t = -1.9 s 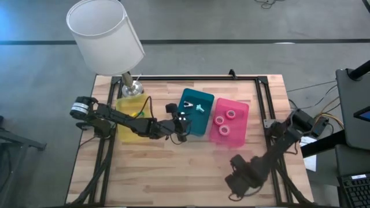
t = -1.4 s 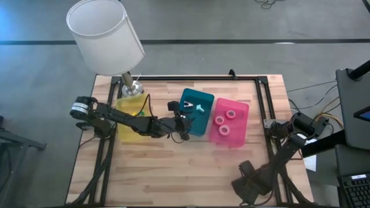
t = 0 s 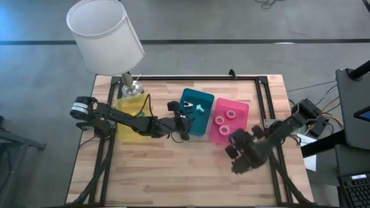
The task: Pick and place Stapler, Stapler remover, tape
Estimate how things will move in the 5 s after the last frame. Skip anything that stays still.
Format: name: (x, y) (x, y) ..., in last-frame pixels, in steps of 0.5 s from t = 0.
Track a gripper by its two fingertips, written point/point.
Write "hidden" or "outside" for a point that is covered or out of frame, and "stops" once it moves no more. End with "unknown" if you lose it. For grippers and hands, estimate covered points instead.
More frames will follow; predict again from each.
blue tape roll: (234, 139) hidden hidden hidden hidden hidden hidden (232, 127) (236, 128) stops
robot's left gripper: (192, 111)/(194, 117) (192, 113)/(194, 119) (192, 113)/(194, 119) (190, 114)/(192, 120) (189, 114)/(191, 120) (189, 115)/(191, 120) (189, 115)/(191, 120) (189, 115)/(191, 120) (188, 115)/(191, 120) (188, 116)/(190, 121) (171, 120)/(171, 121)
robot's right gripper: (237, 137)/(239, 136) (238, 125)/(239, 124) (239, 124)/(241, 123) (235, 123)/(237, 120) (234, 123)/(237, 120) (237, 121)/(240, 117) (234, 124)/(236, 121) (220, 124)/(221, 122) (233, 125)/(234, 124) (227, 126)/(227, 125) (217, 140)/(217, 139)

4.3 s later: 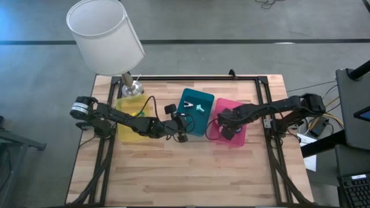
robot's left gripper: (188, 115)/(191, 120) (180, 120)/(181, 123) (160, 119)/(161, 119) (149, 116)/(149, 116) (145, 121)/(145, 121) stops
robot's right gripper: (231, 125)/(232, 124) (218, 130)/(218, 129) (222, 138)/(222, 137) (231, 125)/(231, 124) (236, 124)/(236, 123) stops

